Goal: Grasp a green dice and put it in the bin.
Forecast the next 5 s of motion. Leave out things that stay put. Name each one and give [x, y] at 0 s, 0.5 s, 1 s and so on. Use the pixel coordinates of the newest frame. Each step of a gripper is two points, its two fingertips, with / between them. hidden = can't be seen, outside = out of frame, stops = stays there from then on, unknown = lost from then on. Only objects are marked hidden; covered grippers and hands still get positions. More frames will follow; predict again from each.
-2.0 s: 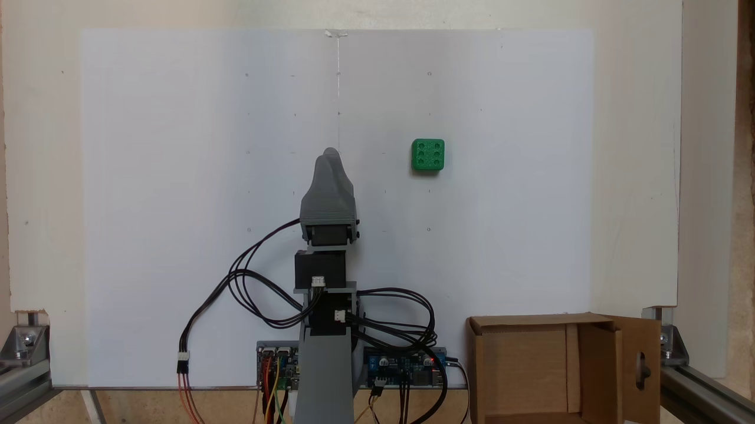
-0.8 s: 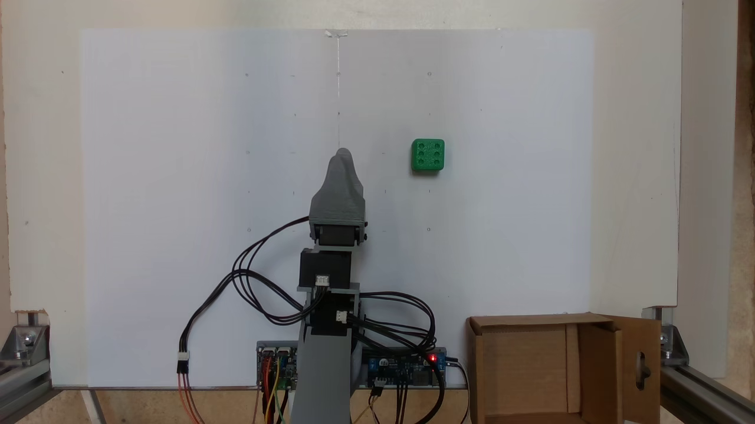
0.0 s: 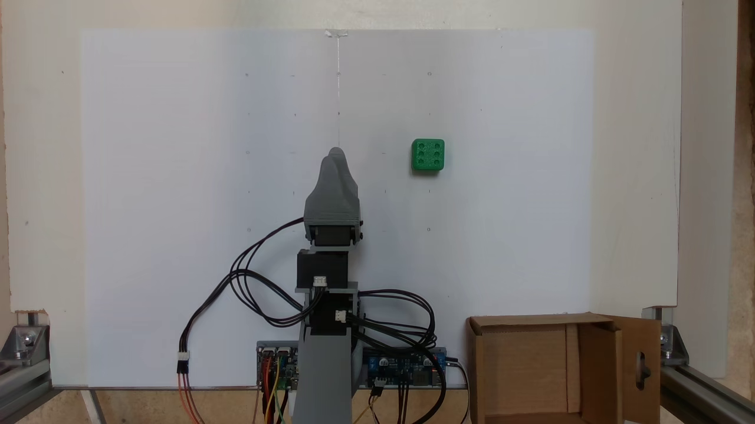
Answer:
gripper: [328, 165]/[332, 160] [329, 115]/[333, 138] [335, 112]/[336, 158] [383, 147]/[368, 198] [420, 142]/[397, 192] [451, 132]/[433, 185] [456, 118]/[444, 173] [455, 120]/[448, 174] [443, 117]/[438, 171] [441, 110]/[437, 161] [434, 115]/[431, 163]

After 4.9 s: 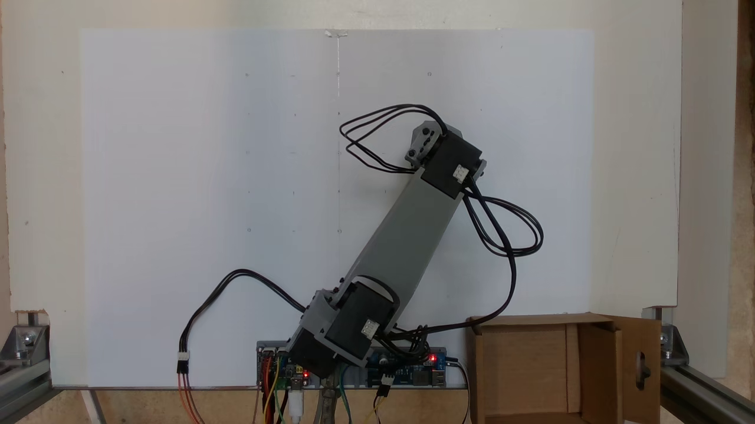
green dice: hidden hidden hidden hidden hidden hidden hidden hidden hidden [514, 272] [532, 357]
gripper: [432, 119]/[429, 167] [435, 114]/[432, 162] [434, 117]/[429, 165] [439, 111]/[432, 158] [431, 114]/[425, 161] [434, 109]/[428, 155] [429, 129]/[426, 155] [430, 133]/[427, 155] [448, 134]/[441, 160] [541, 251]/[515, 263] [564, 362]/[537, 360]

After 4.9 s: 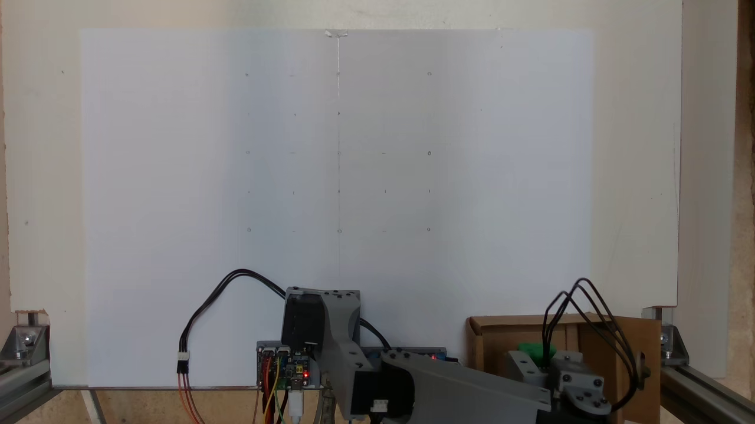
green dice: [537, 360] [514, 345] hidden hidden [510, 355] stops
gripper: [570, 355]/[541, 354] [580, 368]/[536, 365] [698, 301]/[631, 305] [534, 64]/[500, 116] [329, 89]/[336, 139] [332, 108]/[339, 142] [328, 113]/[337, 129] [317, 131]/[329, 135] [330, 150]/[340, 154] [329, 162]/[339, 160] [329, 162]/[339, 160]

